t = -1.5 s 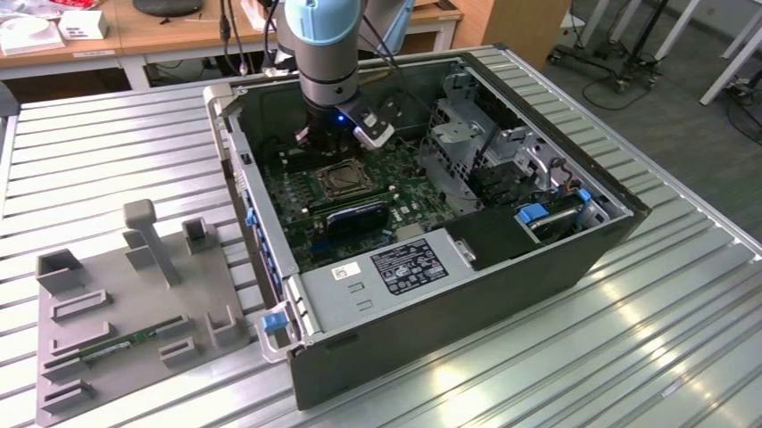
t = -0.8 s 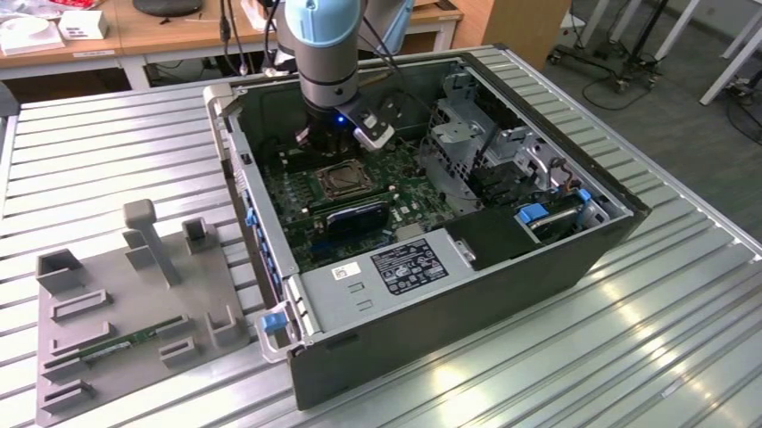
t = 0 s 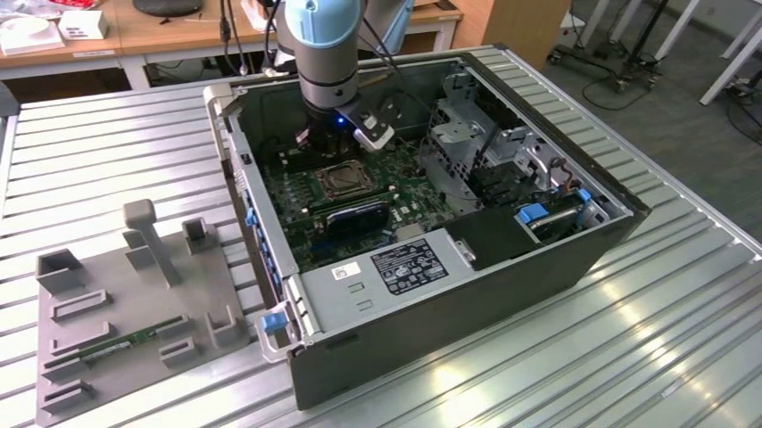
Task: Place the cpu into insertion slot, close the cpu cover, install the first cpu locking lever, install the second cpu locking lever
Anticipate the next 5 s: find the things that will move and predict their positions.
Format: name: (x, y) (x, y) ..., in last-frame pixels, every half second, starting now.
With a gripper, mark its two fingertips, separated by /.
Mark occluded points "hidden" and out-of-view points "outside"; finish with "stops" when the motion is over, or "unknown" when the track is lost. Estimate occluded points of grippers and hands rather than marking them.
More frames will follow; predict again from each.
gripper: (338, 164)/(338, 164) (338, 165)/(338, 165) (338, 165)/(338, 165) (338, 163)/(338, 163) (338, 158)/(338, 158) (338, 156)/(338, 156) (338, 156)/(338, 156) (336, 152)/(336, 152) stops

